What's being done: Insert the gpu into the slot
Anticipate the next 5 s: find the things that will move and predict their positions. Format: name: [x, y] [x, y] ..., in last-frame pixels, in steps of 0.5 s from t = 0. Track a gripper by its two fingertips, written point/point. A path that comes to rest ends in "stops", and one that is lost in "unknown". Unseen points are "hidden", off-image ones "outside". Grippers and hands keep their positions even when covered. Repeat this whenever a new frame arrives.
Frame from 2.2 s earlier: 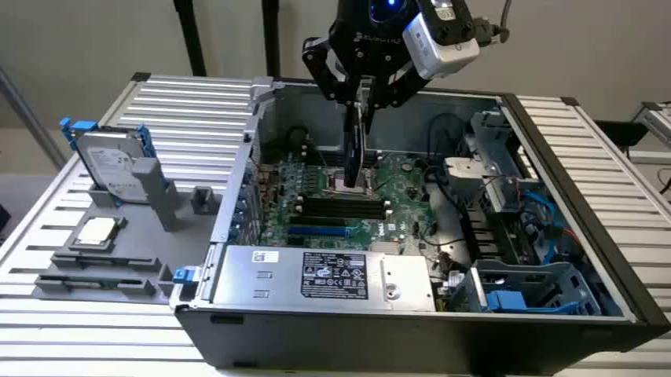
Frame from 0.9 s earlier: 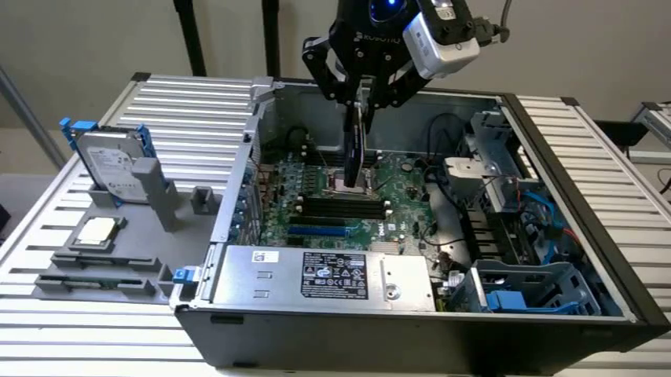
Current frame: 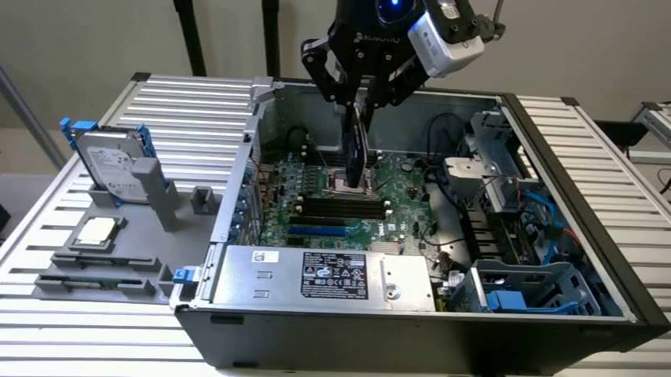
graphics card with black cooler: [354, 143] [353, 143] [352, 142] [350, 141] [349, 141] [347, 140] [345, 139] [342, 139] stops
gripper: [360, 127]/[346, 126] [359, 127]/[345, 128] [358, 128]/[344, 129] [357, 128]/[344, 130] [356, 129]/[343, 131] [355, 129]/[343, 133] [354, 130]/[343, 135] [353, 132]/[343, 137] [352, 133]/[343, 139] [352, 136]/[344, 142] [352, 138]/[345, 145]

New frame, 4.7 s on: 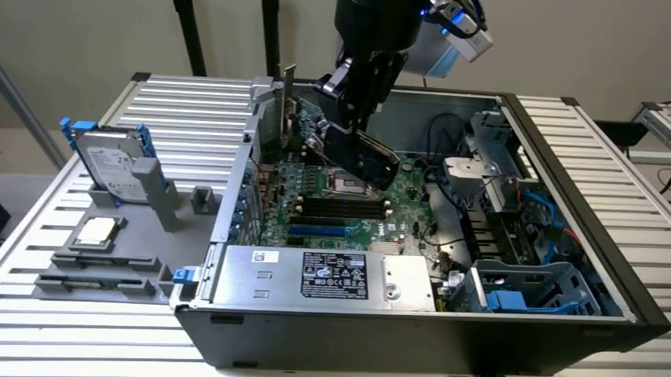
graphics card with black cooler: [338, 138] [337, 140] [337, 143] [337, 145] [336, 149] [336, 152] [336, 155] [336, 159] [334, 164] [331, 169] [329, 175]
gripper: [352, 137]/[344, 143] [352, 138]/[345, 146] [352, 140]/[346, 148] [351, 141]/[347, 149] [351, 143]/[347, 151] [350, 144]/[348, 153] [350, 147]/[349, 156] [349, 149]/[349, 158] [346, 154]/[346, 163] [342, 161]/[342, 170] [338, 166]/[338, 176]

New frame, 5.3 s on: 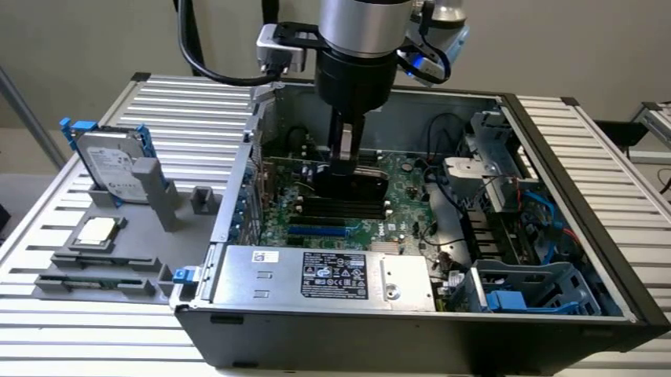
graphics card with black cooler: [327, 178] [326, 183] [325, 187] [324, 192] [323, 197] [321, 201] [320, 205] [320, 208] stops
gripper: [337, 170]/[337, 179] [336, 175]/[335, 184] [335, 180]/[335, 189] [334, 185]/[334, 194] [334, 189]/[333, 199] [333, 194]/[333, 203] [332, 198]/[332, 207] stops

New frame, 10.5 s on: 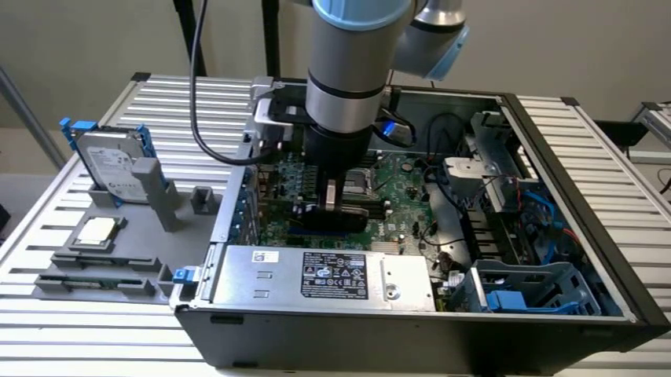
gripper: [324, 207]/[323, 217] [323, 209]/[323, 218] [323, 210]/[323, 219] [323, 211]/[322, 220] [322, 211]/[322, 221] [322, 207]/[322, 220] [322, 197]/[322, 210] [322, 193]/[322, 201] [319, 197]/[319, 197] [311, 196]/[311, 197] [305, 197]/[305, 197]

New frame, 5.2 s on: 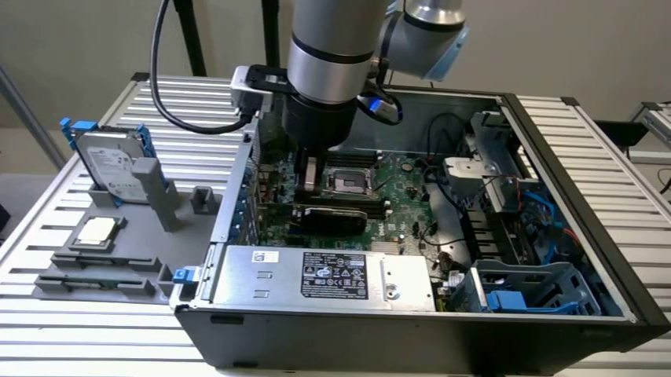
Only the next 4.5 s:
gripper: [302, 197]/[302, 197] [296, 199]/[296, 199] [290, 200]/[290, 201] [278, 200]/[278, 201] [273, 200]/[273, 200] [272, 197]/[272, 197] [269, 196]/[269, 197] [268, 196]/[268, 196] stops

